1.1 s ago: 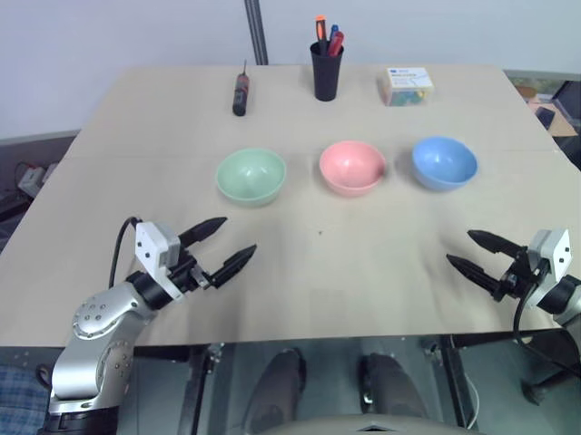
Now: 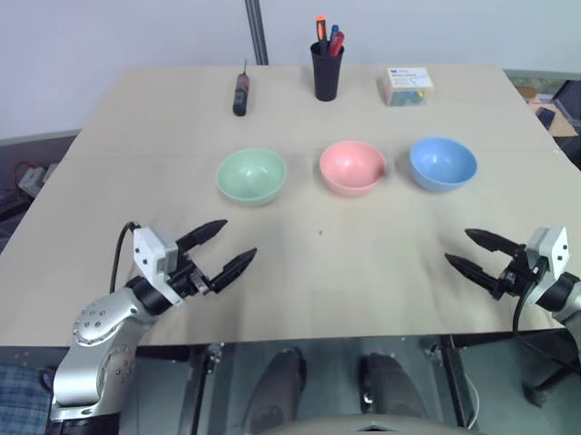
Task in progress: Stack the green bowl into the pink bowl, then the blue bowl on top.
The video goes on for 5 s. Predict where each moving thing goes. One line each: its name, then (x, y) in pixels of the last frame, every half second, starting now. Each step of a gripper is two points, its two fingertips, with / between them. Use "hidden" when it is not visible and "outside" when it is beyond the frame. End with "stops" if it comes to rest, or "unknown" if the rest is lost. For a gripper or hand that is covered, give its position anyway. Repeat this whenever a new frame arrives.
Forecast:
pink bowl: (352, 168) (350, 168) (348, 168) (351, 163) (355, 177) (354, 214) (360, 220) stops
green bowl: (248, 177) (248, 177) (248, 177) (248, 177) (248, 177) (248, 177) (248, 177) (248, 177) (245, 176) (239, 175) (266, 156)
left gripper: (228, 219)/(257, 247) (221, 214)/(254, 241) (213, 211)/(249, 237) (207, 217)/(244, 242) (210, 214)/(245, 241) (213, 208)/(247, 236) (218, 198)/(251, 223) (229, 178)/(258, 203) (243, 174)/(265, 198) (248, 184)/(264, 196) (277, 176)/(290, 185)
right gripper: (464, 230)/(444, 254) (415, 204)/(402, 231) (354, 171)/(350, 202) (347, 182)/(344, 193) (352, 205)/(348, 215) (345, 227)/(344, 254) (372, 200)/(365, 246) (429, 191)/(410, 229) (440, 194)/(419, 232) (443, 191)/(421, 228) (444, 191)/(422, 229)

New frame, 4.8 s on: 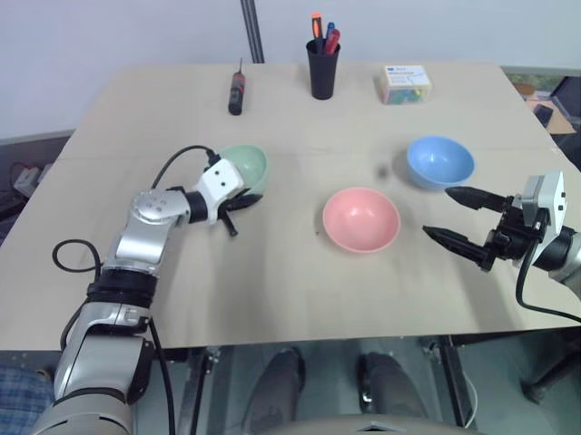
green bowl: (236, 174) (310, 130) (365, 192) (366, 216) (363, 219) stops
blue bowl: (440, 163) (440, 163) (440, 163) (440, 163) (440, 163) (440, 163) (437, 162) (440, 160) (409, 150) (367, 194) (361, 209)
left gripper: (250, 188)/(263, 196) (317, 157)/(330, 169) (355, 221)/(361, 236) (370, 229)/(364, 251) (353, 187)/(349, 234) (282, 164)/(295, 205) (244, 155)/(266, 191) (241, 159)/(264, 195) (248, 163)/(270, 202) (263, 170)/(279, 213) (260, 175)/(278, 214)
right gripper: (444, 189)/(422, 227) (443, 194)/(422, 232) (443, 196)/(422, 234) (444, 199)/(423, 235) (448, 190)/(424, 227) (438, 161)/(417, 196) (429, 166)/(410, 196) (428, 175)/(419, 183) (413, 169)/(398, 184) (363, 215)/(365, 234) (398, 190)/(393, 218)

